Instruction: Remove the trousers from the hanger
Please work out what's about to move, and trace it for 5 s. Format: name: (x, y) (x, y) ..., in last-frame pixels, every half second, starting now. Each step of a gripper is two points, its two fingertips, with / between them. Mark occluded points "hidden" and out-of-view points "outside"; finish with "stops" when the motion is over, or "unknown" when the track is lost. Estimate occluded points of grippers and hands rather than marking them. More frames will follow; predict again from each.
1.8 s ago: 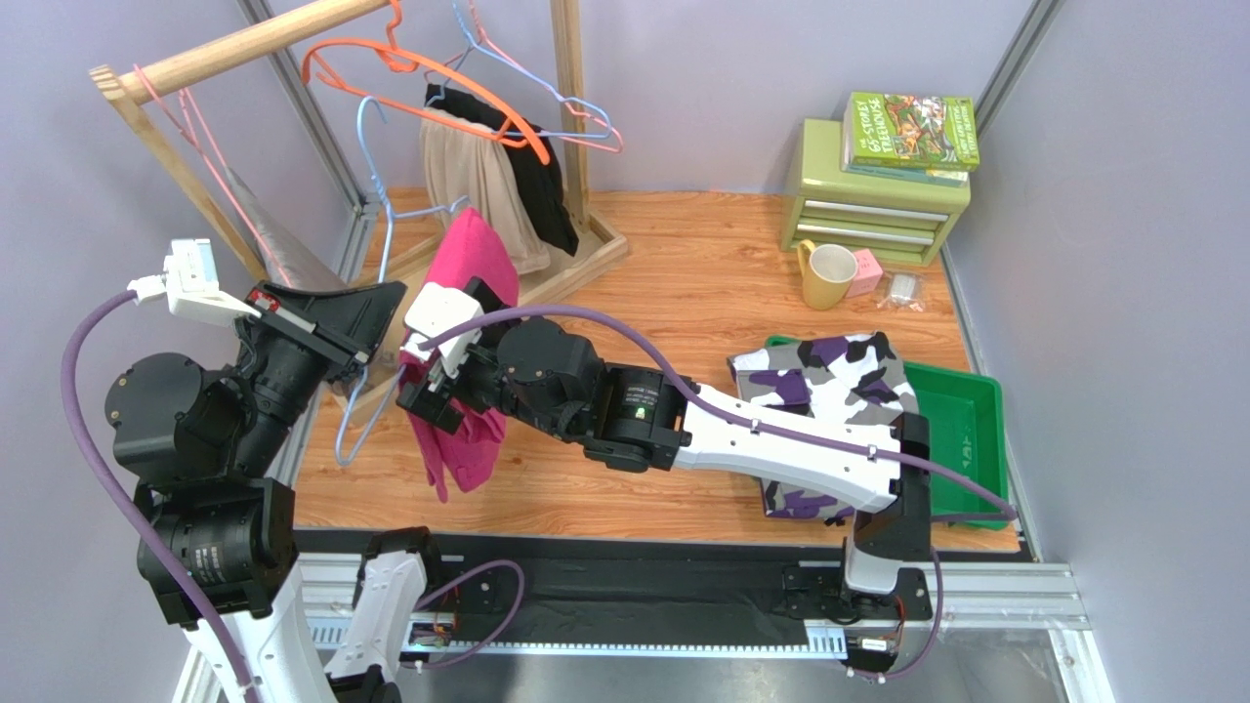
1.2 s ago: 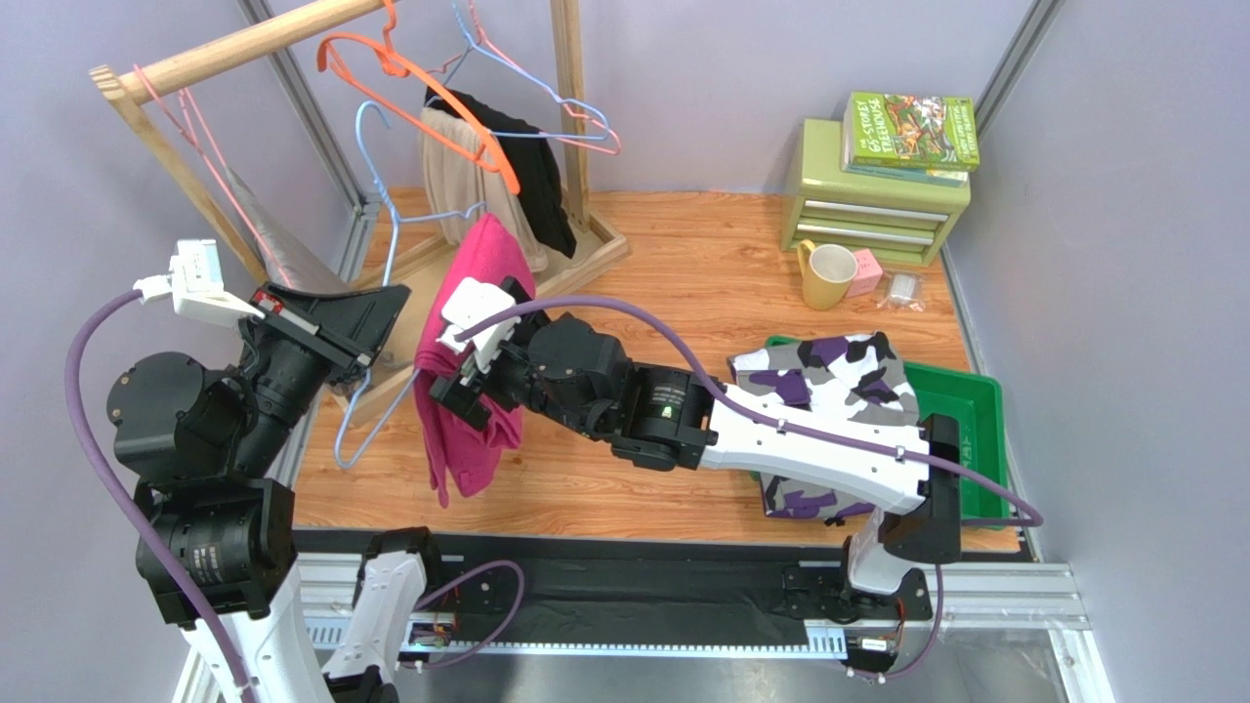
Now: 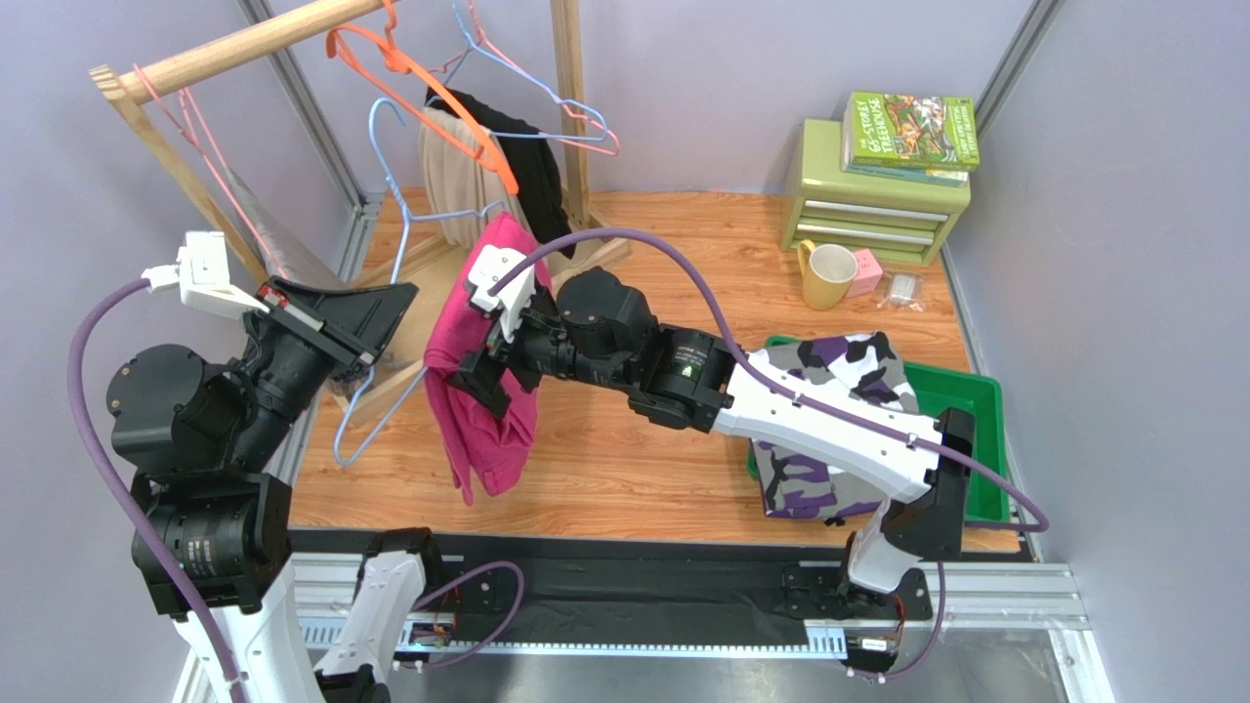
pink trousers: (486, 353) (481, 352) (459, 350) (477, 332) (478, 323) (491, 326) (488, 331) (503, 301) (567, 276) (707, 289) (703, 328)
light blue wire hanger: (414, 289) (410, 289) (404, 289) (406, 278) (401, 277) (416, 282) (432, 284) (443, 279) (447, 281) (445, 291) (433, 287)
robot's right gripper: (452, 372)/(485, 311) (451, 371)/(483, 313) (438, 362)/(483, 321) (450, 334)/(488, 308) (463, 317)/(465, 316) (475, 319)/(477, 317) (447, 309)/(449, 307) (515, 244)/(517, 242) (609, 171)/(613, 170) (769, 147)/(772, 146) (736, 239)/(739, 239)

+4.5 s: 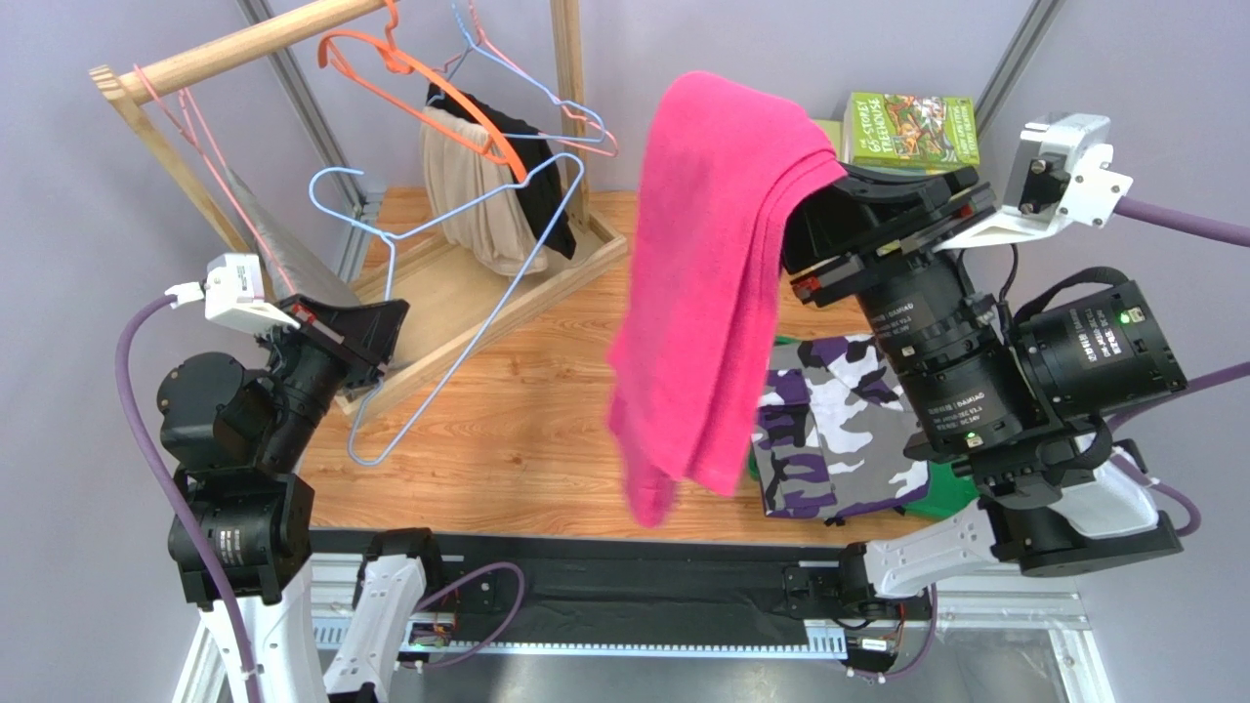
pink trousers: (711, 289) (705, 327) (815, 321) (970, 407) (844, 428) (821, 432) (817, 433) stops
light blue wire hanger: (445, 291) (433, 287) (428, 287) (428, 287) (428, 289) (428, 292) (428, 295) (451, 301) (486, 302) (519, 297) (538, 297)
robot's left gripper: (402, 301)/(402, 301) (392, 298)/(392, 298) (390, 296)/(390, 296) (390, 296)/(390, 296) (390, 296)/(390, 296) (390, 298)/(390, 298) (391, 300)/(391, 300) (408, 309)/(408, 309) (438, 313)/(438, 313) (478, 318)/(478, 318) (500, 329)/(500, 329)
robot's right gripper: (769, 147)/(772, 146) (736, 239)/(739, 239) (883, 248)/(886, 248) (1042, 331)/(1045, 332) (849, 352)/(851, 352) (787, 368)/(805, 367) (772, 354)/(834, 352) (662, 313)/(719, 305) (536, 287)/(579, 284) (592, 287)/(592, 287) (609, 273)/(609, 273)

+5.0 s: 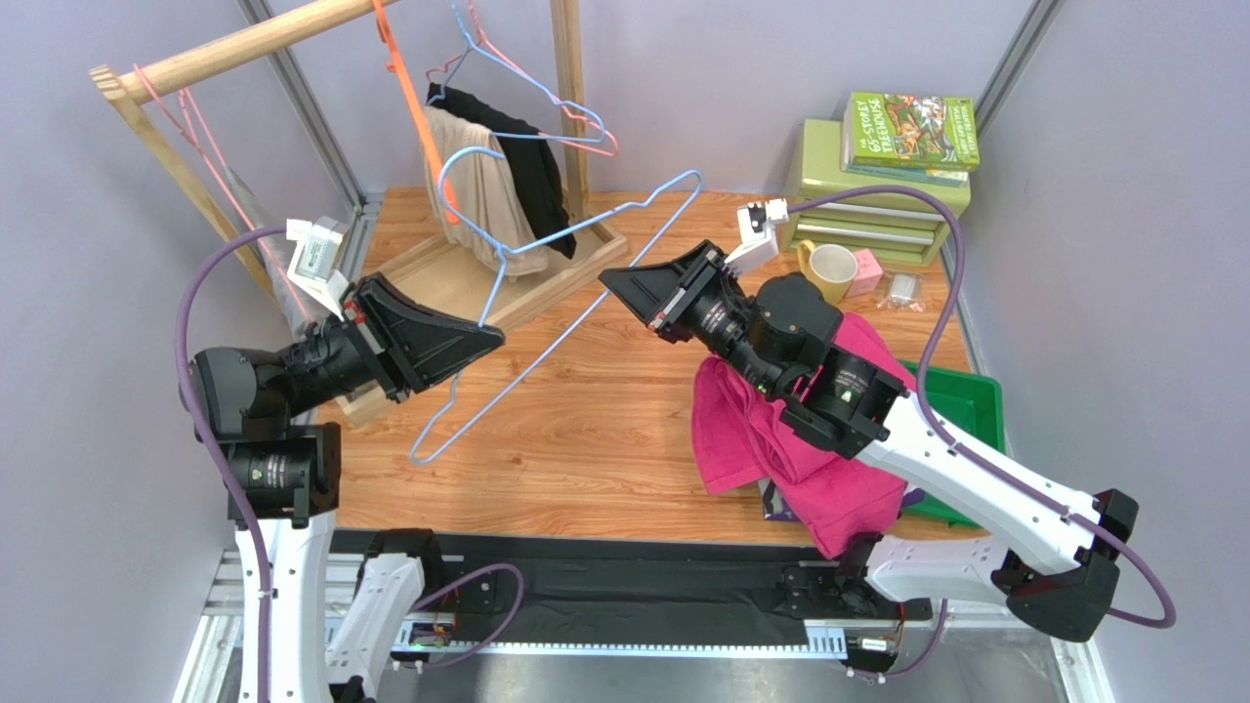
light blue wire hanger: (539, 297) (541, 308) (533, 331) (490, 313) (420, 277) (309, 267) (262, 247) (258, 191) (266, 166) (292, 166) (290, 166)
robot's left gripper: (501, 331)/(501, 331) (507, 364)/(507, 364) (498, 379)/(498, 379) (445, 313)/(445, 313) (370, 278)/(370, 278) (252, 296)/(252, 296) (271, 242)/(271, 242) (274, 161)/(274, 161) (264, 132)/(264, 132) (298, 173)/(298, 173) (319, 205)/(350, 198)
robot's right gripper: (609, 273)/(609, 273) (597, 266)/(597, 266) (599, 269)/(621, 276) (706, 267)/(743, 276) (715, 292)/(766, 297) (705, 303)/(757, 304) (709, 312)/(761, 312) (727, 319)/(780, 318) (726, 326)/(780, 324) (707, 328)/(762, 328) (702, 343)/(756, 343)

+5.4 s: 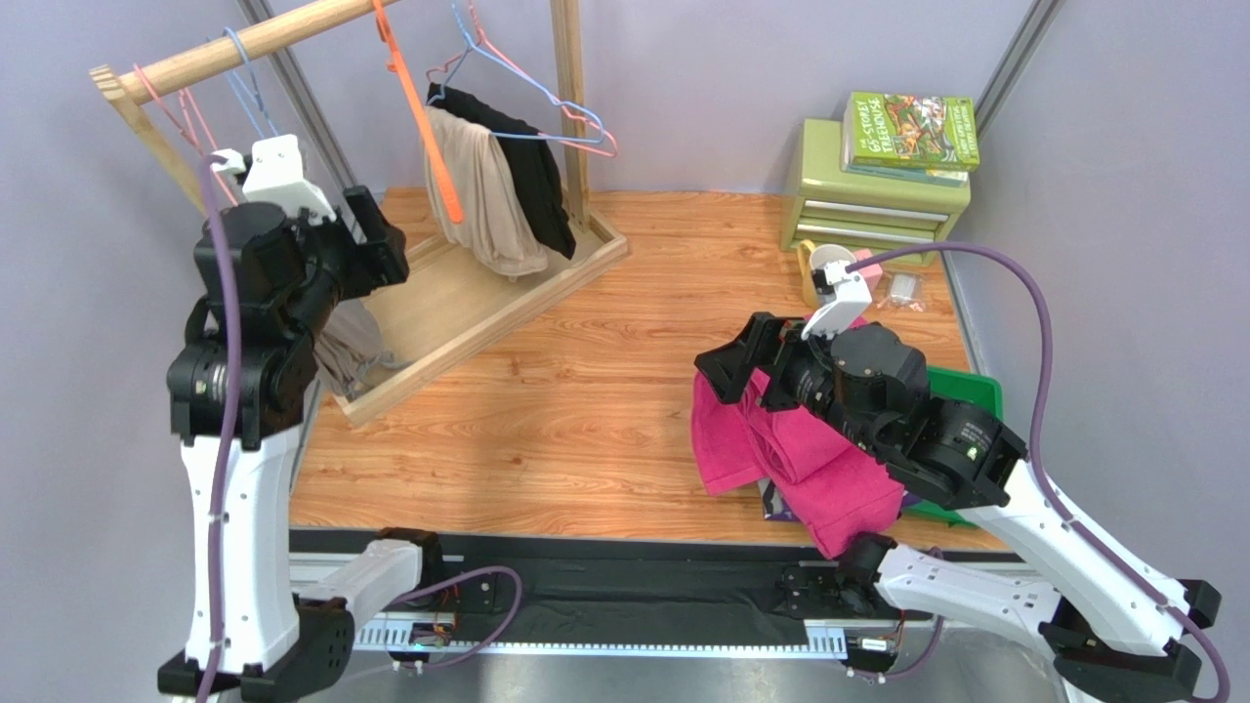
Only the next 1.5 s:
light blue wire hanger: (285, 156) (319, 159) stops
robot's left gripper: (342, 247)/(401, 235) (499, 272)/(531, 280) (570, 427)/(587, 440) (570, 478)/(577, 491)
robot's right gripper: (700, 358)/(753, 356) (688, 390)/(734, 391) (694, 421)/(721, 424) (714, 435)/(731, 443)

